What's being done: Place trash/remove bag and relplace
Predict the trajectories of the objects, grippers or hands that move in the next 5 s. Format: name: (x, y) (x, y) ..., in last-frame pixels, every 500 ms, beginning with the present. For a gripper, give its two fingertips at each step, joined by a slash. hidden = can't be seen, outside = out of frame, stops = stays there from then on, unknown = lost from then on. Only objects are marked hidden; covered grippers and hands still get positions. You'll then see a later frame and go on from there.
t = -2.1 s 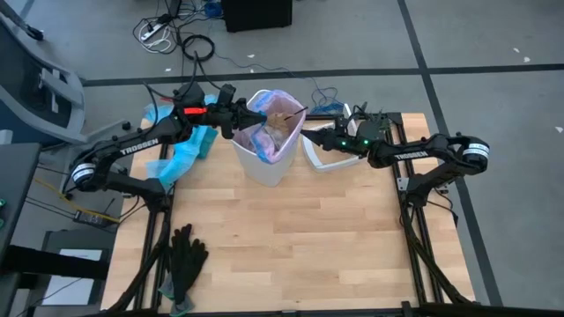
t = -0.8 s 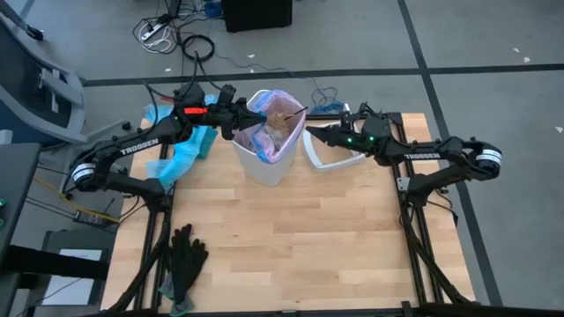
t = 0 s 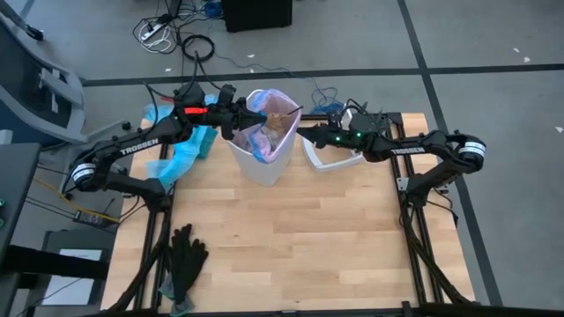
pink trash bag with blue drawstrings: (267, 129) (269, 132) (264, 132) (261, 134) stops
robot's left gripper: (266, 118)/(266, 118) (266, 118)/(266, 118) (262, 106)/(262, 106) (254, 95)/(253, 95) (261, 102)/(261, 102) (266, 104)/(266, 105) (258, 106)/(257, 106) (257, 117)/(253, 120) (263, 106)/(260, 108) (264, 101)/(260, 105) (269, 98)/(265, 102)
robot's right gripper: (295, 129)/(295, 129) (302, 128)/(302, 128) (285, 107)/(285, 107) (263, 113)/(263, 113) (262, 115)/(261, 112) (262, 111)/(261, 108) stops

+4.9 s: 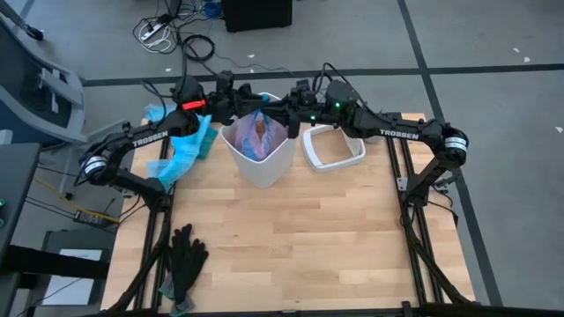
pink trash bag with blue drawstrings: (260, 137) (260, 136) (261, 136) (261, 135) (262, 129) (264, 119) (267, 117) (270, 114) (285, 101) (336, 115) (360, 141)
robot's left gripper: (269, 99)/(265, 103) (273, 94)/(269, 99) (276, 96)/(272, 101) (268, 102)/(263, 106) (253, 85)/(249, 89) (240, 80)/(236, 83) (237, 84)/(233, 87) (235, 87)/(232, 89) stops
robot's right gripper: (262, 108)/(262, 105) (262, 105)/(262, 102) (262, 104)/(262, 104) (262, 107)/(262, 107) (262, 96)/(262, 96) (278, 48)/(278, 48) (281, 40)/(281, 40) (290, 21)/(290, 21) outside outside (393, 32)/(393, 32)

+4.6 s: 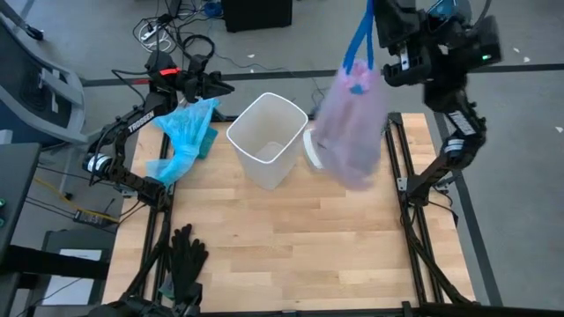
pink trash bag with blue drawstrings: (351, 122) (362, 145) (349, 158) (356, 183) (365, 188) (374, 193) stops
robot's right gripper: outside (395, 48)/(395, 48) (388, 94)/(388, 94) (375, 136)/(375, 136) (364, 193)/(364, 193) (389, 207)/(389, 207) (371, 186)/(374, 186) (374, 209)/(384, 208) (374, 224)/(383, 223) (367, 208)/(375, 207) (401, 234)/(409, 232)

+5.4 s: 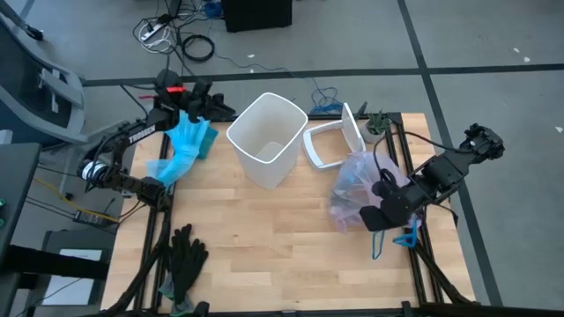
robot's left gripper: (236, 112)/(232, 114) (237, 110)/(233, 113) (213, 100)/(211, 104) (180, 113)/(181, 115) (140, 141)/(140, 141) (161, 117)/(162, 117) (187, 112)/(189, 112) (191, 110)/(198, 110) (188, 116)/(197, 117) (182, 125)/(190, 128) (189, 128)/(196, 131)
robot's right gripper: (376, 231)/(383, 230) (342, 190)/(347, 188) (316, 198)/(320, 194) (288, 192)/(291, 188) (306, 193)/(309, 188) (309, 194)/(312, 189) (307, 193)/(309, 189) (306, 190)/(308, 185) stops

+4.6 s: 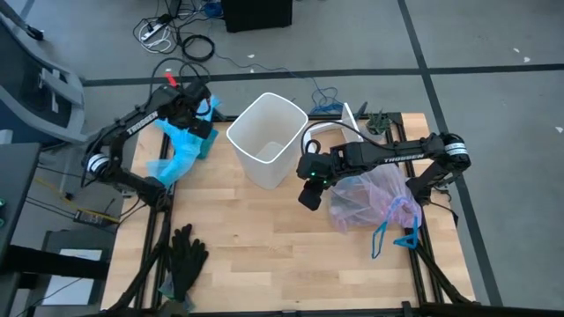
blue plastic trash bag: (182, 137) (182, 137) (182, 137) (179, 139) (185, 130) (197, 115) (210, 99) (215, 102) (217, 111) (218, 117) (216, 120)
robot's left gripper: (183, 125)/(191, 129) (191, 128)/(199, 132) (199, 123)/(207, 126) (195, 144)/(200, 146) (198, 127)/(198, 127) (195, 95)/(195, 95) (206, 66)/(206, 66) (198, 61)/(198, 61) (202, 69)/(202, 69) (211, 69)/(211, 69) (204, 67)/(204, 67)
robot's right gripper: (304, 190)/(306, 185) (302, 193)/(305, 188) (302, 197)/(304, 192) (302, 199)/(304, 194) (299, 199)/(301, 194) (315, 189)/(318, 184) (321, 153)/(325, 148) (293, 101)/(296, 97) (282, 86)/(284, 81) (272, 98)/(273, 90) (271, 110)/(272, 100)

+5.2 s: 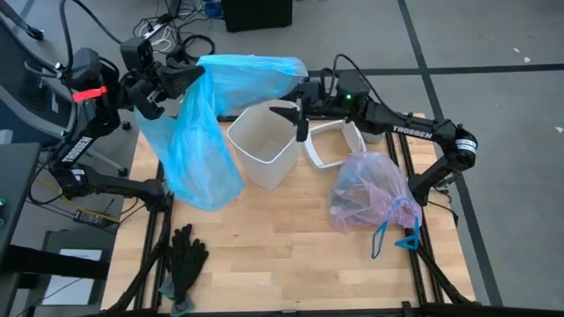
blue plastic trash bag: (214, 121) (225, 122) (249, 113) (268, 104) (273, 105) (278, 107) (275, 113) (271, 119) (270, 116) (267, 118) (265, 120)
robot's left gripper: (204, 67)/(204, 67) (217, 70)/(217, 70) (228, 79)/(228, 79) (246, 67)/(246, 67) (266, 90)/(266, 90) (253, 109)/(253, 109) (247, 125)/(247, 125) (234, 125)/(234, 125) (235, 129)/(237, 134) (221, 111)/(223, 122) (245, 99)/(244, 111)
robot's right gripper: (271, 107)/(272, 97) (274, 92)/(275, 82) (287, 82)/(288, 82) (310, 64)/(310, 64) (311, 66)/(311, 66) (281, 108)/(281, 108) (280, 122)/(280, 122) (267, 143)/(267, 143) (266, 138)/(266, 138) (270, 145)/(270, 145) (264, 159)/(264, 159)

